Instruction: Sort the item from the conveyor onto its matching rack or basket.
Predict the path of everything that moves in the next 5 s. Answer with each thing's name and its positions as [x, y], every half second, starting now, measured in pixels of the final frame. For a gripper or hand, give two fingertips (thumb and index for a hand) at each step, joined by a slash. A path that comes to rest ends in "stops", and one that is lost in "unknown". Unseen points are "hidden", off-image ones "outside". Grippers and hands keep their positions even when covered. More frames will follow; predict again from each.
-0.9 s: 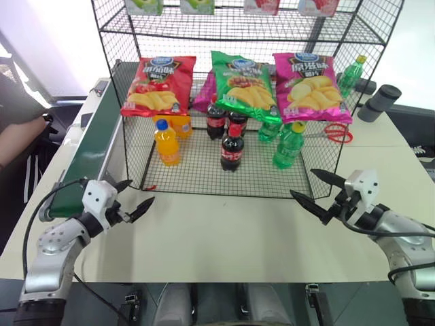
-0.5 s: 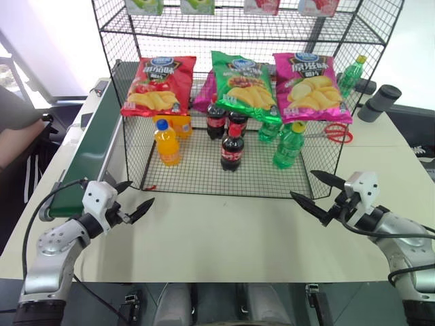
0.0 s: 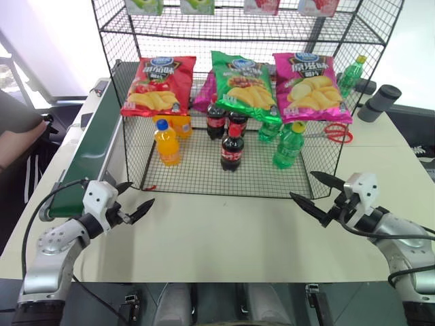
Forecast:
red-capped cola bottle: [232, 149] [232, 149] [232, 149] [201, 140] [124, 118] [48, 96] [111, 43] [118, 58] [111, 71] [103, 85] [91, 106]
left gripper: [134, 182]/[156, 198] [134, 182]/[156, 198] [135, 182]/[156, 198] [135, 181]/[157, 198] [136, 180]/[158, 196] [137, 178]/[158, 194] [137, 179]/[158, 195] [135, 178]/[157, 194] [94, 150]/[122, 159] [74, 160]/[105, 161] [66, 162]/[99, 162]
right gripper: [310, 172]/[289, 192] [308, 171]/[287, 191] [305, 170]/[285, 190] [304, 170]/[284, 190] [304, 169]/[284, 190] [304, 168]/[284, 190] [302, 169]/[282, 190] [302, 168]/[282, 189] [296, 166]/[277, 187] [259, 168]/[243, 194] [233, 180]/[218, 210]
human hand: outside [16, 153]/[5, 167] [138, 136]/[143, 138] [192, 115]/[204, 106] [108, 80]/[120, 76] [25, 45]/[37, 46] [95, 25]/[106, 21] [99, 31]/[111, 26] outside outside outside

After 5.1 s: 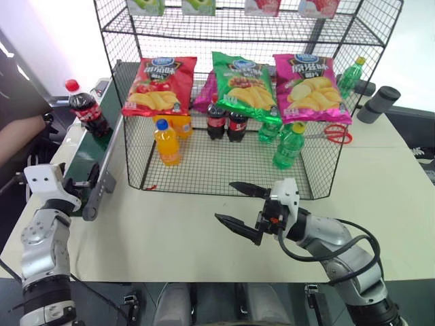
red-capped cola bottle: [88, 111] [75, 135] [62, 165] [72, 140] [197, 170] [218, 179] [225, 179] [232, 162] [230, 149] stops
left gripper: [65, 162]/[98, 162] [57, 162]/[92, 161] [60, 164]/[88, 164] [76, 145]/[109, 149] [190, 170]/[214, 193] [213, 176]/[227, 204] [215, 174]/[228, 204] [183, 173]/[198, 195] [164, 171]/[184, 190] [168, 163]/[189, 183] [168, 161]/[189, 182]
right gripper: [228, 183]/[214, 214] [227, 181]/[213, 213] [226, 182]/[212, 213] [237, 172]/[221, 199] [228, 165]/[213, 194] [229, 165]/[210, 194] [233, 167]/[214, 191] [241, 155]/[221, 170] [240, 145]/[219, 152] [239, 144]/[216, 151] [252, 147]/[228, 160]

